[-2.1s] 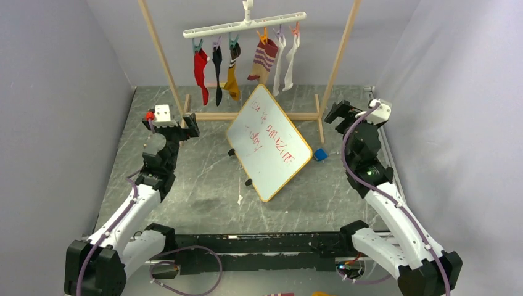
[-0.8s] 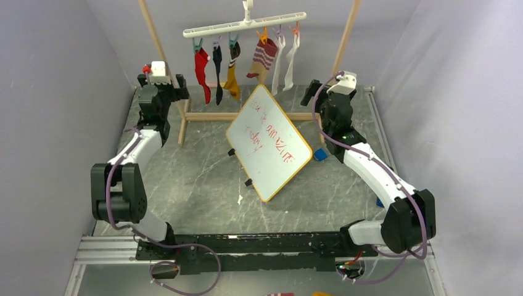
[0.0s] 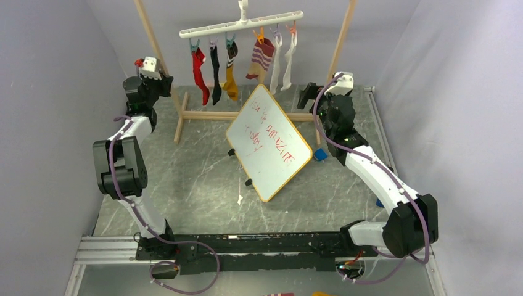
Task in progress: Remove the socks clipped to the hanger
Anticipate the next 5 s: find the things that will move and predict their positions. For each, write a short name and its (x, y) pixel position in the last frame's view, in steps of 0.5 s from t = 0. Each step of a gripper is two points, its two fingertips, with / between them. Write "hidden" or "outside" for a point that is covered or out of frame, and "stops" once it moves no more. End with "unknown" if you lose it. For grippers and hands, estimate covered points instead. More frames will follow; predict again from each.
wooden rack: (248, 74) (243, 79) (228, 72) (218, 73) stops
white clip hanger: (241, 25) (233, 30) (221, 25) (208, 22) (211, 28) stops
yellow-framed whiteboard: (268, 143) (268, 143) (268, 143) (268, 143) (268, 143) (268, 143) (268, 143) (268, 143) (275, 139) (288, 135) (308, 133)
red sock: (200, 74) (190, 81) (187, 79) (170, 70) (187, 90) (188, 85) (189, 91) (185, 85) stops
black sock: (216, 74) (206, 82) (202, 79) (186, 66) (200, 84) (201, 78) (200, 85) (200, 79) stops
mustard sock with striped cuff: (230, 73) (223, 78) (217, 74) (200, 62) (215, 83) (212, 67) (212, 82) (212, 72) stops
maroon and tan striped sock: (261, 61) (253, 67) (245, 65) (226, 51) (238, 65) (228, 50) (234, 66) (230, 56) stops
white sock: (276, 65) (271, 69) (259, 62) (242, 46) (247, 61) (240, 41) (246, 60) (246, 50) stops
white sock: (289, 60) (282, 69) (274, 57) (250, 43) (259, 54) (247, 36) (254, 51) (255, 43) stops
robot's left gripper: (170, 77)/(171, 77) (165, 78)/(167, 79) (151, 84)/(153, 84) (141, 91)/(144, 90) (125, 95)/(149, 87) (175, 100)/(199, 100) (210, 134)/(230, 138) (217, 147)/(236, 152) (227, 150)/(244, 155) (244, 143)/(260, 150) (267, 144)/(282, 153)
robot's right gripper: (301, 91)/(326, 94) (300, 91)/(324, 94) (298, 92)/(321, 94) (290, 98)/(313, 99) (295, 98)/(319, 97) (308, 124)/(331, 121) (303, 159)/(324, 157) (290, 171)/(309, 168) (279, 170)/(296, 166) (287, 161)/(306, 160) (306, 161)/(327, 166)

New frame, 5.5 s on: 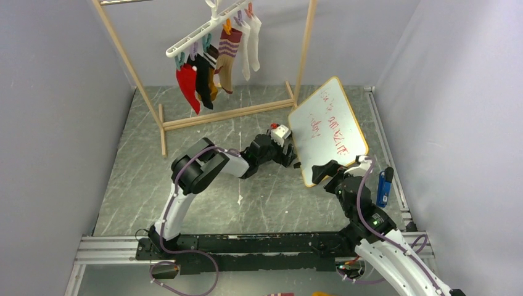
robot's left gripper: (283, 146)/(297, 156) (290, 145)/(303, 155) (285, 146)/(300, 158) (269, 132)/(287, 144) (214, 110)/(239, 116) (179, 125)/(205, 125) (173, 115)/(197, 114) (171, 97)/(195, 95) (189, 96)/(189, 96) (193, 99)/(193, 99) (195, 98)/(195, 98)
robot's right gripper: (314, 166)/(334, 174) (324, 169)/(342, 183) (324, 171)/(341, 188) (298, 162)/(317, 173) (255, 120)/(278, 116) (249, 103)/(273, 95) (250, 101)/(272, 93) (252, 102)/(273, 93) (253, 103)/(274, 94) (222, 110)/(236, 95) (182, 78)/(193, 68)

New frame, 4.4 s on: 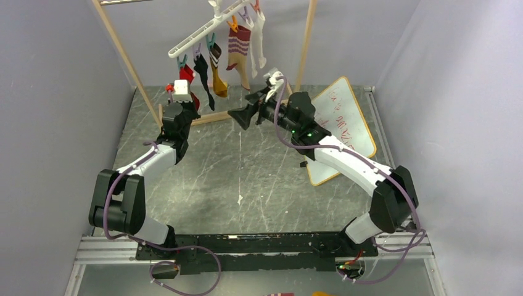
red sock: (188, 87) (189, 87) (190, 87) (190, 87) (190, 87) (190, 87) (189, 87) (188, 87) (187, 90) (184, 97) (190, 117)
robot's left gripper: (193, 99)/(193, 99) (195, 98)/(195, 98) (195, 99)/(195, 99) (195, 99)/(195, 99) (195, 99)/(196, 99) (195, 99)/(196, 99) (195, 99)/(196, 99) (195, 99)/(196, 99) (195, 100)/(195, 100) (192, 107)/(192, 107) (193, 114)/(193, 114)
robot's right gripper: (228, 111)/(245, 97) (190, 78)/(200, 68) (171, 80)/(182, 73) (174, 73)/(187, 68) (173, 68)/(185, 64) (172, 60)/(186, 56) (172, 57)/(181, 55) (173, 57)/(180, 56) (173, 57)/(179, 55) (174, 60)/(180, 58) (175, 62)/(180, 61)

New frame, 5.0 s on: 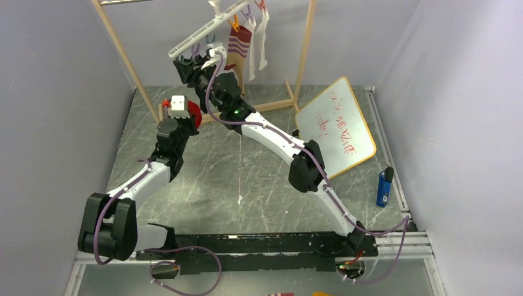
white clip hanger: (212, 25) (208, 26) (200, 28) (202, 29) (199, 29) (201, 29) (202, 29) stops
red sock: (190, 115) (207, 150) stops
black sock: (202, 83) (201, 82) (188, 81) (191, 80) (190, 80) (193, 79) (194, 85) (195, 88) stops
mustard sock with striped cuff: hidden hidden (191, 81) (208, 72) (203, 75) (205, 75) (206, 82) (207, 86) stops
maroon and tan striped sock: (238, 56) (234, 55) (223, 64) (230, 57) (220, 65) (227, 63) (224, 65) (230, 64) stops
white sock: (251, 49) (246, 49) (232, 61) (243, 54) (234, 61) (240, 59) (238, 61) (242, 59) stops
white sock: (262, 39) (256, 39) (240, 54) (251, 48) (243, 55) (247, 53) (246, 54) (249, 52) stops
robot's left gripper: (194, 114)/(194, 114) (192, 142)/(214, 143) (190, 135)/(212, 135) (190, 118)/(212, 118) (192, 101)/(215, 101) (210, 95)/(210, 95) (211, 106)/(211, 106) (210, 112)/(210, 112) stops
robot's right gripper: (175, 62)/(180, 61) (174, 66)/(182, 63) (170, 77)/(187, 70) (196, 99)/(213, 90) (208, 100)/(226, 90) (208, 102)/(225, 92) (204, 105)/(220, 93) (202, 66)/(215, 55) (184, 62)/(193, 55) (184, 59)/(193, 52) (186, 53)/(193, 48)

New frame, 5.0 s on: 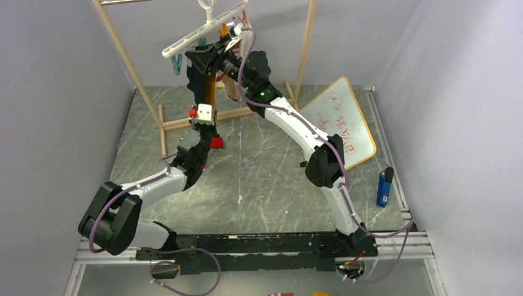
black sock: (197, 89) (208, 119) (219, 144) stops
mustard sock with striped cuff: (209, 85) (209, 83) (208, 82) (212, 75) (191, 76) (199, 66) (193, 63) (192, 61) (197, 60) (195, 60) (195, 67)
maroon and tan striped sock: (230, 66) (232, 64) (234, 63) (234, 62) (220, 67) (227, 62) (222, 65) (220, 69) (224, 79) (222, 75) (230, 78)
white sock: (243, 56) (244, 54) (243, 50) (242, 49) (232, 67) (247, 65) (240, 72) (234, 78) (232, 82) (234, 81) (239, 78)
white sock: (248, 48) (250, 46) (249, 42) (249, 42) (245, 62) (258, 62) (254, 72) (252, 80) (249, 84) (250, 83) (254, 77)
robot's left gripper: (213, 112)/(213, 112) (213, 112)/(213, 112) (208, 131)/(223, 134) (206, 128)/(229, 132) (209, 111)/(233, 114) (201, 125)/(225, 127) (199, 123)/(222, 125) (184, 95)/(208, 94) (193, 77)/(214, 81) (204, 71)/(204, 72) (213, 86)/(213, 87)
robot's right gripper: (186, 52)/(193, 48) (187, 50)/(190, 48) (188, 54)/(191, 52) (190, 56)/(194, 53) (199, 77)/(216, 65) (231, 80)/(249, 68) (232, 83)/(251, 72) (232, 85)/(251, 73) (231, 88)/(249, 76) (230, 90)/(248, 77) (208, 84)/(225, 70)

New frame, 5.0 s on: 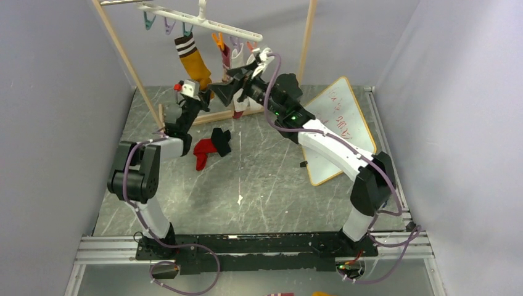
mustard sock with striped cuff: (195, 66) (206, 78) (209, 81) (213, 83) (214, 83) (214, 83) (214, 83) (214, 102) (227, 145) (228, 151) (228, 152)
maroon and tan striped sock: (230, 78) (226, 68) (226, 69) (225, 68) (230, 67) (228, 68) (230, 66) (232, 65) (231, 65) (227, 68) (223, 67)
white sock: (239, 78) (239, 66) (237, 63) (237, 61) (239, 60) (239, 60) (242, 57) (245, 53) (243, 55) (237, 62) (237, 64)
white sock: (254, 78) (249, 59) (248, 57) (247, 54) (248, 52) (248, 52) (249, 49) (253, 45) (252, 48) (246, 57) (245, 57)
robot's left gripper: (212, 86)/(212, 86) (226, 98)/(227, 98) (228, 103)/(228, 103) (230, 104)/(230, 104) (231, 105)/(231, 105) (232, 105)/(232, 106) (232, 106)/(232, 106) (232, 117)/(232, 117) (234, 147)/(236, 148) (215, 140)/(236, 147) (201, 126)/(225, 131)
robot's right gripper: (209, 84)/(227, 71) (190, 56)/(210, 47) (192, 57)/(210, 52) (193, 47)/(209, 43) (194, 47)/(206, 44) (195, 44)/(206, 41) (198, 40)/(204, 39) (200, 39)/(203, 39) (200, 39)/(203, 39) (199, 55)/(215, 51) (222, 84)/(241, 78)

